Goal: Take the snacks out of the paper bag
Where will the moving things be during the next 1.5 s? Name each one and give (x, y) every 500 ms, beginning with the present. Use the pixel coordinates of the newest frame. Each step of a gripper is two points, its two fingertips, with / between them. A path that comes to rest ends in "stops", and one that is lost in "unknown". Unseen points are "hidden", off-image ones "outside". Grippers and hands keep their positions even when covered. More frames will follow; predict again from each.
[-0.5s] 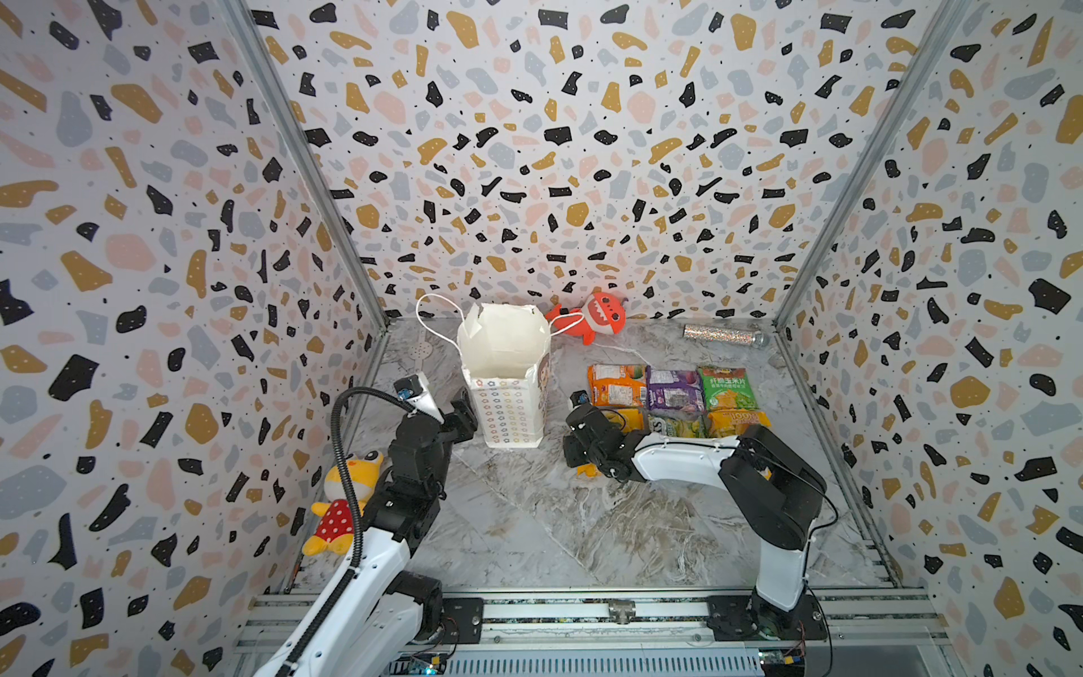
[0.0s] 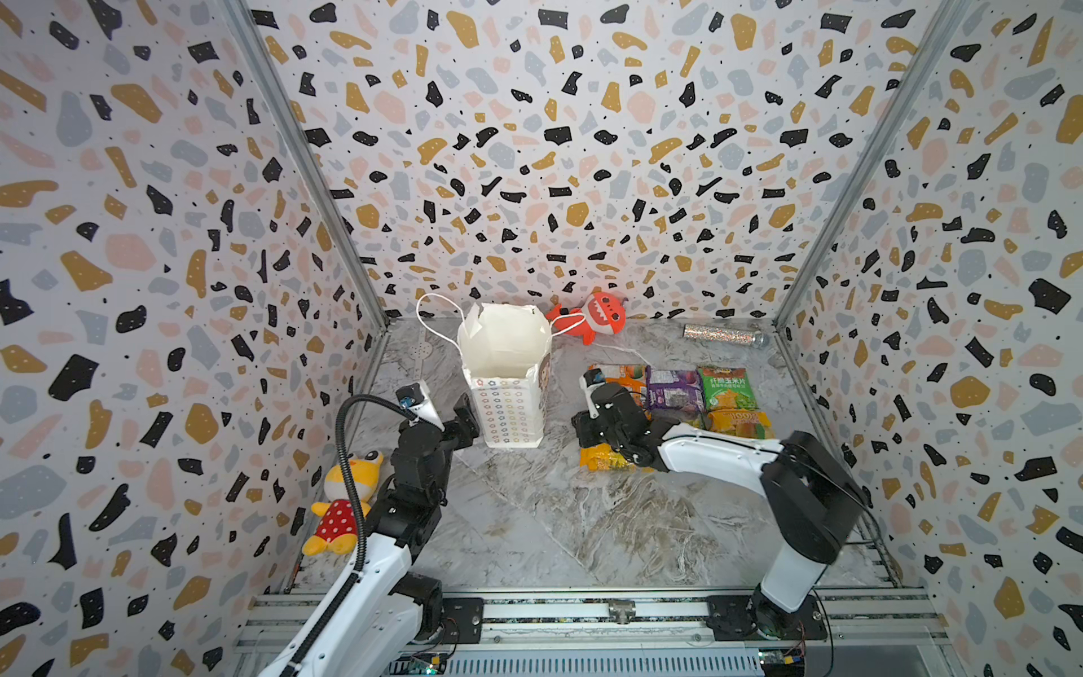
left gripper: (445, 405)/(465, 396) (415, 433)/(446, 426) (409, 432)/(440, 426) (415, 419)/(456, 414)
right gripper: (580, 438)/(591, 418) (672, 423)/(712, 418) (704, 418)/(752, 419) (709, 417)/(760, 417)

